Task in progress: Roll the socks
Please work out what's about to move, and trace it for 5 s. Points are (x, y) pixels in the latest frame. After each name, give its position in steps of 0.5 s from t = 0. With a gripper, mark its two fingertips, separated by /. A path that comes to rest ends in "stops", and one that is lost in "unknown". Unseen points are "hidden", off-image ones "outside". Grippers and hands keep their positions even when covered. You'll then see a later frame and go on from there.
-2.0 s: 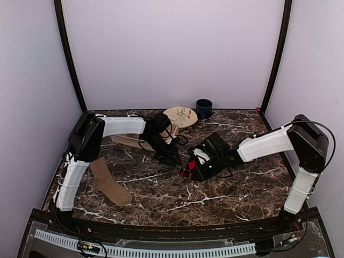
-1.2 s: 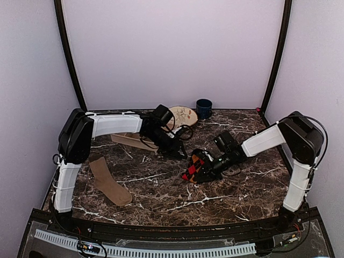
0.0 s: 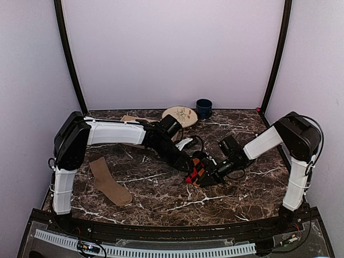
robot's left gripper: (188, 170)/(193, 172) (188, 178)/(193, 181) (189, 179)/(193, 182) (190, 180)/(194, 183) (192, 180)/(196, 183) (193, 181)/(197, 183) (194, 182)/(198, 184) (194, 182)/(197, 183) (194, 182)/(196, 183) (191, 179)/(194, 181) (189, 178)/(192, 179)
robot's right gripper: (198, 184)/(198, 184) (197, 183)/(198, 184) (197, 184)/(198, 184) (197, 181)/(201, 185) (203, 181)/(208, 184) (211, 171)/(218, 169) (206, 189)/(214, 181) (204, 191)/(213, 180) (204, 190)/(212, 177) (202, 186)/(208, 177) (201, 183)/(202, 182)

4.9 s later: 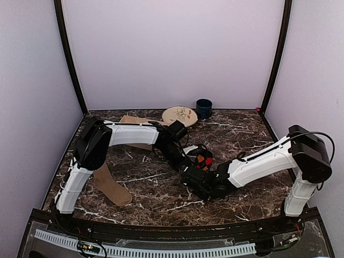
robot's left gripper: (190, 178)/(192, 179) (187, 176)/(191, 178) (184, 174)/(188, 175) (184, 173)/(188, 175) (184, 174)/(188, 175) (184, 174)/(187, 175) (184, 174)/(187, 175) (184, 174)/(187, 175) (183, 177)/(186, 178) stops
robot's right gripper: (201, 184)/(203, 181) (198, 184)/(199, 183) (198, 180)/(199, 180) (200, 179)/(201, 178) (198, 181)/(200, 180) (200, 181)/(206, 177) (204, 180)/(211, 176) (203, 178)/(210, 175) (195, 178)/(204, 172) (193, 183)/(201, 174) (192, 181)/(196, 178)

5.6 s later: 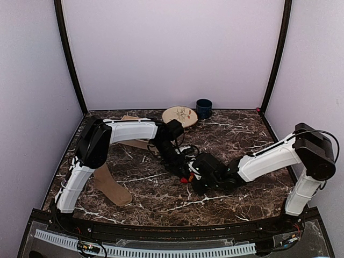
black, red and orange argyle sock: (194, 171) (194, 172) (196, 175) (200, 177) (203, 178) (207, 180) (210, 181) stops
robot's left gripper: (181, 177)/(186, 177) (181, 175)/(187, 175) (173, 163)/(179, 163) (169, 165)/(175, 166) (180, 169)/(185, 171) (188, 172)/(192, 174) (190, 175)/(197, 180) (192, 179)/(199, 186) (194, 181)/(201, 187) (196, 183)/(202, 188) (196, 186)/(201, 190)
robot's right gripper: (192, 184)/(194, 182) (192, 185)/(195, 184) (194, 187)/(196, 185) (197, 187)/(200, 187) (199, 188)/(201, 188) (201, 190)/(202, 192) stops

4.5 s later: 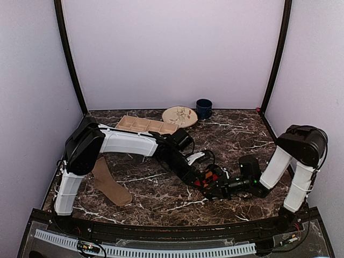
black, red and orange argyle sock: (210, 182) (210, 182) (209, 182) (209, 182) (210, 181) (210, 181) (209, 181) (207, 181) (205, 182) stops
robot's left gripper: (196, 183)/(202, 188) (196, 186)/(201, 190) (197, 187)/(201, 190) (199, 188)/(202, 189) (202, 188)/(204, 189) (203, 188)/(206, 189) (201, 189)/(203, 190) (195, 191)/(197, 191) (194, 192)/(195, 192) stops
robot's right gripper: (203, 190)/(204, 192) (203, 190)/(204, 192) (203, 192)/(205, 193) (203, 190)/(206, 193) (211, 186)/(216, 188) (218, 184)/(224, 184) (208, 189)/(216, 183) (203, 196)/(211, 187) (200, 200)/(208, 190) (199, 202)/(206, 192) (199, 198)/(202, 194)

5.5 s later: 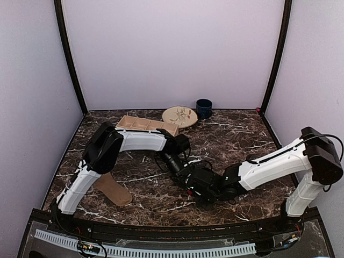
robot's left gripper: (190, 192)/(193, 191) (186, 188)/(191, 186) (187, 182)/(193, 180) (182, 174)/(189, 174) (179, 174)/(186, 174) (183, 177)/(189, 178) (187, 179)/(192, 181) (193, 179)/(197, 181) (192, 184)/(196, 187) (193, 187)/(197, 190) (195, 190)/(198, 192)

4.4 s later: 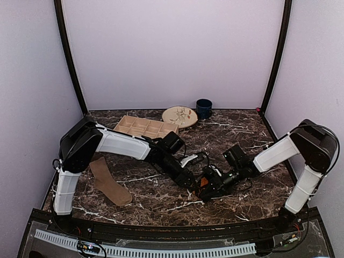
robot's left gripper: (193, 187)/(197, 190) (195, 190)/(198, 192) (198, 191)/(199, 192) (199, 191)/(201, 192) (199, 191)/(201, 192) (199, 191)/(200, 192) (197, 192)/(199, 192) (195, 192)/(196, 192) (193, 192)/(195, 192) (192, 193)/(193, 193) (190, 193)/(193, 193)
robot's right gripper: (202, 196)/(203, 196) (203, 196)/(203, 197) (203, 197)/(204, 197) (205, 192)/(208, 193) (210, 187)/(215, 188) (215, 181)/(222, 179) (205, 185)/(214, 178) (202, 199)/(211, 187) (200, 201)/(209, 189) (199, 201)/(205, 192) (198, 199)/(202, 194)

